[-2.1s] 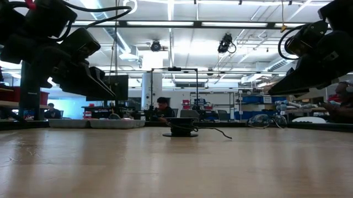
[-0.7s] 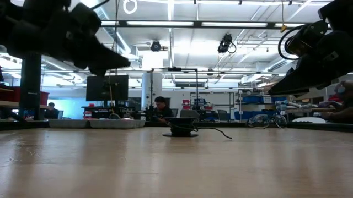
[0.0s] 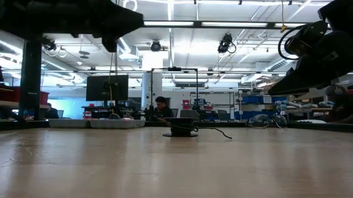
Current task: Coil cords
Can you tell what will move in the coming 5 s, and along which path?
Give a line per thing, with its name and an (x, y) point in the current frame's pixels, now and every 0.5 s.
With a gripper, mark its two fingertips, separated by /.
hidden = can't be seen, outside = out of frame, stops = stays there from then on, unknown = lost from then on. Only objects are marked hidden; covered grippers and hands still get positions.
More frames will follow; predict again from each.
robot's left gripper: (143, 23)/(142, 17) (164, 32)/(165, 29) (152, 54)/(153, 51) (152, 55)/(152, 53) (156, 73)/(156, 71) (162, 88)/(162, 85) (166, 85)/(168, 78) (162, 102)/(169, 95) (174, 114)/(182, 107) (180, 107)/(189, 102) (189, 103)/(197, 96)
robot's right gripper: (272, 90)/(269, 92) (271, 89)/(268, 91) (270, 87)/(267, 89) (269, 85)/(266, 88) (268, 84)/(266, 87) (268, 82)/(265, 86) (268, 81)/(265, 85) (267, 81)/(265, 84) (267, 81)/(265, 84) (267, 79)/(264, 82) (267, 78)/(264, 82)

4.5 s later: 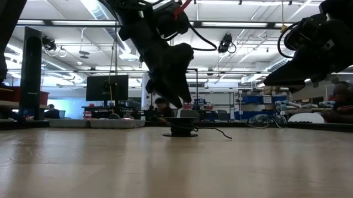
black spool: (181, 127) (181, 127) (181, 127) (181, 127) (181, 127) (180, 127) (180, 127) (181, 127) (180, 127) (177, 127) (174, 127)
robot's left gripper: (180, 107)/(189, 102) (189, 103)/(197, 96) (188, 103)/(200, 94) (167, 110)/(179, 110) (168, 112)/(180, 112) (170, 116)/(182, 116) (171, 117)/(183, 118) (171, 117)/(182, 119) (170, 118)/(181, 120) (168, 119)/(179, 120) (164, 121)/(174, 122)
robot's right gripper: (267, 79)/(264, 82) (267, 78)/(264, 82) (267, 78)/(264, 82) (267, 78)/(264, 82) (267, 78)/(264, 82) (267, 78)/(264, 82) (266, 77)/(263, 80) (266, 76)/(263, 79) (265, 73)/(262, 77) (248, 59)/(247, 63) (219, 108)/(221, 108)

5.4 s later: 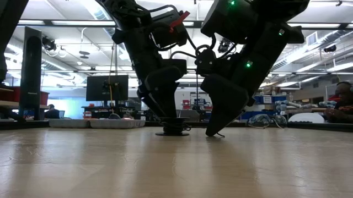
black spool: (173, 127) (180, 122) (338, 117) (314, 117) (290, 117) (255, 117) (256, 117) (248, 119) (242, 125) (240, 128) (240, 128)
thin black cord: (187, 129) (212, 123) (338, 119) (309, 120) (281, 121) (247, 121) (248, 121) (240, 123) (234, 128) (232, 130) (232, 130)
robot's left gripper: (164, 121)/(173, 123) (163, 121)/(173, 122) (152, 124)/(161, 128) (158, 122)/(169, 125) (157, 123)/(168, 125) (158, 122)/(169, 124) (157, 124)/(168, 125) (157, 124)/(167, 125) (157, 124)/(167, 125) (180, 115)/(193, 111) (197, 106)/(216, 90)
robot's right gripper: (209, 136)/(212, 134) (282, 129)/(282, 129) outside (274, 104)/(274, 104) (246, 81)/(247, 79) (265, 54)/(265, 55) (258, 88)/(256, 89) (245, 100)/(245, 100) (235, 91)/(235, 91) (270, 78)/(270, 78) (300, 86)/(299, 86)

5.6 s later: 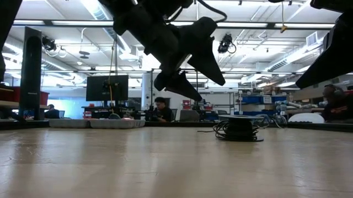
black spool: (240, 128) (240, 128) (236, 126) (193, 127) (178, 127) (168, 127) (167, 127) (167, 127) (163, 127) (157, 127) (156, 127)
thin black cord: (232, 130) (232, 130) (230, 131) (204, 132) (194, 132) (188, 131) (187, 131) (186, 131) (190, 132) (222, 132) (239, 132)
robot's left gripper: (201, 99)/(223, 83) (212, 112)/(236, 100) (204, 119)/(228, 116) (181, 105)/(197, 108) (164, 108)/(177, 116) (157, 111)/(168, 119) (154, 119)/(166, 117) (153, 119)/(166, 117) (151, 119)/(164, 119) (145, 119)/(158, 122) (145, 119)/(159, 122)
robot's right gripper: (299, 86)/(299, 86) (289, 88)/(289, 88) (289, 89)/(289, 89) (254, 109)/(254, 109) (213, 104)/(213, 104) (213, 101)/(213, 101) (210, 97)/(209, 97) (185, 113)/(184, 113) (190, 141)/(190, 141) (300, 128)/(300, 128) (285, 94)/(284, 94)

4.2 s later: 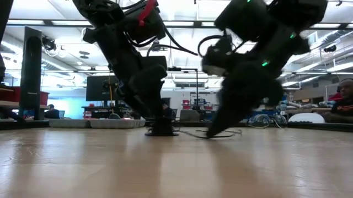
black spool: (162, 127) (155, 127) (157, 127) (158, 127) (157, 127) (154, 127) (154, 127) (154, 127) (151, 127) stops
thin black cord: (191, 132) (237, 132) (240, 132) (243, 133) (247, 133) stops
robot's left gripper: (149, 119)/(162, 120) (144, 120)/(158, 122) (147, 119)/(161, 120) (147, 119)/(161, 120) (146, 119)/(161, 121) (145, 119)/(159, 122) (144, 120)/(157, 120) (142, 120)/(155, 121) stops
robot's right gripper: (208, 139)/(208, 138) (346, 117)/(346, 117) (236, 89)/(235, 90) (178, 131)/(180, 130) (239, 135)/(239, 135) (288, 100)/(288, 100) (186, 115)/(186, 115) (192, 143)/(192, 142) (318, 125)/(317, 125) (227, 93)/(226, 94) (182, 138)/(182, 136)

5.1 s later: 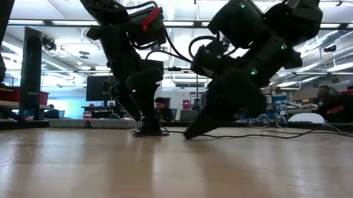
thin black cord: (247, 133) (256, 129) (255, 131) (259, 134) (261, 134) (262, 134) (264, 134) (264, 134) (269, 132) stops
robot's right gripper: (187, 140)/(187, 138) (336, 115)/(336, 115) (270, 87)/(268, 89) (170, 114)/(172, 113) (175, 136)/(175, 136) (352, 106)/(352, 106) (213, 66)/(213, 67) (166, 124)/(169, 122) (205, 144)/(205, 144) outside (226, 77)/(225, 78)

